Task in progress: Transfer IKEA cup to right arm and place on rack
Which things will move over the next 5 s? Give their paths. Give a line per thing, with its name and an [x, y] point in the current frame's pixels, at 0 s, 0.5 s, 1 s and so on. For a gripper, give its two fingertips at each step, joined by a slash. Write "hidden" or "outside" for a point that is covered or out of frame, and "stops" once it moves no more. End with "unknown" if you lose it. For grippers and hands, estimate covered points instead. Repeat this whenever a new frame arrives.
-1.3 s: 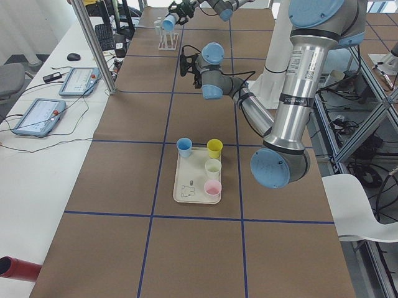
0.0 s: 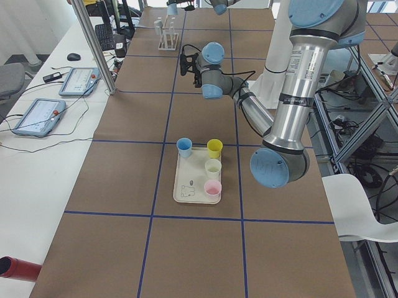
light blue cup: [172, 9] [171, 11] [171, 13] [170, 15] [171, 15] [173, 15] [173, 18] [173, 20] [173, 21] [173, 23] [173, 25]
robot's right gripper: [174, 4]/[168, 4] [173, 4]/[167, 4] [172, 7]/[166, 8] [172, 8]/[166, 9] [173, 8]/[167, 9] [175, 8]/[169, 9] [175, 11]/[170, 12] [175, 13]/[169, 14] stops

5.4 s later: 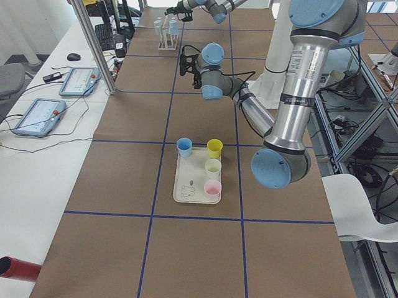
pale cream cup: [213, 169] [213, 169] [213, 169] [213, 169] [213, 169] [213, 169] [213, 169] [213, 169] [213, 168] [208, 162] [204, 156]
robot's left gripper: [194, 84]/[194, 67] [188, 104]/[192, 87] [186, 128]/[192, 112] [188, 150]/[195, 135] [197, 174]/[206, 159] [197, 181]/[207, 166] [198, 179]/[208, 164] [201, 178]/[211, 164] [203, 172]/[207, 166] [205, 168]/[206, 168] [206, 165]/[207, 164]
robot's right gripper: [174, 13]/[166, 14] [179, 18]/[170, 13] [187, 25]/[177, 16] [193, 31]/[184, 23] stops

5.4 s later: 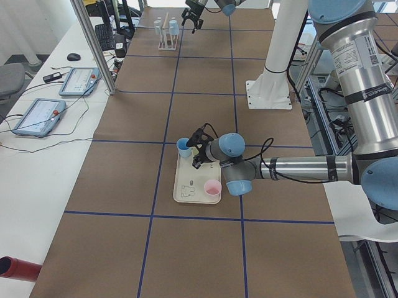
pale cream cup: [200, 151] [193, 119] [185, 86] [179, 58] [182, 52] [185, 48] [190, 48] stops
robot's left gripper: [196, 158]/[196, 158] [186, 122]/[186, 122] [184, 86]/[183, 86] [183, 65]/[183, 64] [185, 58]/[185, 58] [191, 56]/[191, 55] [194, 56]/[194, 55] stops
robot's right gripper: [193, 33]/[184, 25] [190, 36]/[181, 29] [191, 41]/[181, 34] [195, 50]/[184, 42] [198, 57]/[187, 48] [200, 58]/[188, 48] stops

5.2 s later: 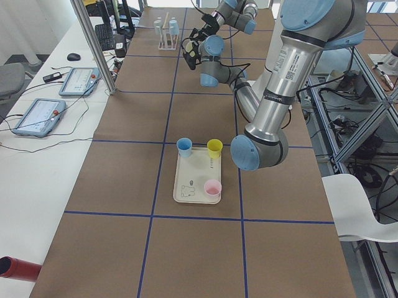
pale cream cup: [192, 47] [187, 45] [182, 43] [177, 39] [175, 28] [175, 20] [174, 15] [173, 16] [171, 18] [171, 20] [171, 22]
robot's left gripper: [197, 56]/[196, 55] [196, 63]/[191, 49] [192, 79]/[189, 61] [191, 90]/[191, 72] stops
robot's right gripper: [199, 56]/[190, 49] [198, 56]/[190, 49] [194, 55]/[186, 48] [181, 44]/[174, 36] [179, 30]/[172, 23] [179, 17]/[172, 12] [178, 11]/[171, 9] [176, 10]/[169, 9] [174, 12]/[167, 11] stops

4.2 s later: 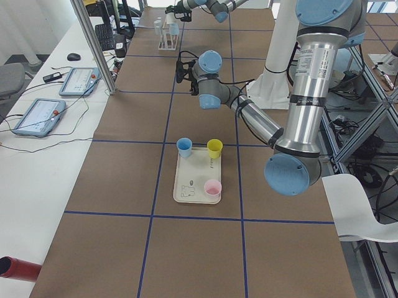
pale cream cup: [170, 18] [171, 20] [171, 22] [172, 25] [172, 28] [172, 31] stops
robot's left gripper: [191, 90]/[191, 72] [191, 90]/[191, 72] [191, 90]/[191, 72] [192, 91]/[191, 72] [192, 91]/[192, 73] [192, 91]/[192, 73] [192, 93]/[192, 74] [194, 112]/[197, 94] [186, 129]/[191, 112] [177, 138]/[181, 122] [177, 149]/[181, 134]
robot's right gripper: [173, 13]/[167, 12] [174, 14]/[167, 13] [174, 15]/[167, 15] [175, 18]/[168, 18] [175, 20]/[169, 20] [175, 20]/[168, 20] [174, 20]/[165, 19] [176, 25]/[166, 19] [181, 31]/[172, 20] [187, 41]/[179, 32] [189, 45]/[181, 36]

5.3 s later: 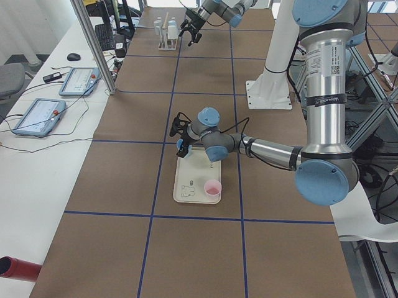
blue cup: [184, 147] [183, 146] [183, 145] [184, 130] [186, 109] [188, 72] [190, 55] [192, 54] [195, 53] stops
robot's left gripper: [178, 154]/[182, 139] [180, 155]/[183, 145] [182, 150]/[182, 149] [184, 144]/[184, 144] [186, 117]/[186, 116] [189, 76]/[189, 75] [196, 59]/[196, 58] [200, 56]/[200, 56] [201, 60]/[201, 59] [200, 62]/[200, 62] [200, 63]/[200, 63]
robot's right gripper: [189, 45]/[181, 36] [190, 46]/[181, 37] [190, 46]/[181, 37] [190, 47]/[182, 38] [193, 52]/[184, 43] [199, 61]/[189, 53] [206, 64]/[195, 56] stops

